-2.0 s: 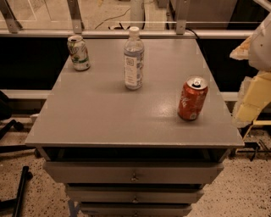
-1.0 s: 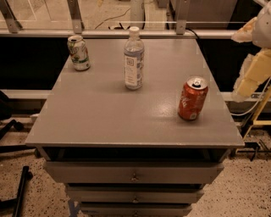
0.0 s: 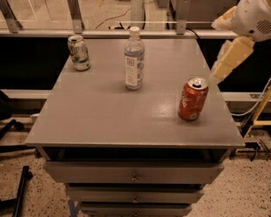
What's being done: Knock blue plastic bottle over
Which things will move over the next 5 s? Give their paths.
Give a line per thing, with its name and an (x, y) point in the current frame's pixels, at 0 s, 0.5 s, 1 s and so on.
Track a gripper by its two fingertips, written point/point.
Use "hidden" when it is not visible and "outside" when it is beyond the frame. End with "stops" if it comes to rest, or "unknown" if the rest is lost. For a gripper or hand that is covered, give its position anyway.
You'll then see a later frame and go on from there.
robot gripper with yellow fingers: (214, 80)/(213, 25) (189, 75)/(190, 22) (173, 74)/(177, 25) (161, 76)/(169, 31) (154, 73)/(166, 31) (151, 69)/(165, 28) (147, 64)/(163, 25) (138, 62)/(154, 24) (127, 62)/(144, 26) (120, 64)/(135, 38) (117, 64)/(126, 50)

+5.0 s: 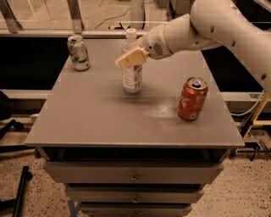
clear plastic bottle with white cap: (132, 63) (135, 61) (142, 53) (140, 53) (132, 57) (125, 64) (120, 69) (118, 73) (117, 76) (117, 78) (116, 80)
robot gripper with yellow fingers: (117, 64)/(126, 50) (121, 60)/(129, 48) (127, 55)/(134, 43) (126, 57)/(131, 45) (119, 62)/(124, 50) (109, 68)/(114, 55) (101, 72)/(106, 60) (98, 77)/(104, 65) (97, 82)/(102, 70) (96, 86)/(101, 73) (96, 88)/(100, 75)

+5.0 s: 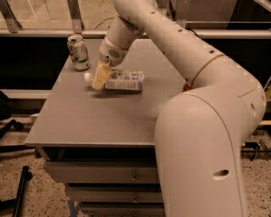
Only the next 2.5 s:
robot gripper with yellow fingers: (96, 88)/(100, 75) (95, 89)/(100, 76) (93, 92)/(99, 73) (93, 95)/(100, 66) (101, 94)/(107, 62) (108, 93)/(114, 60)

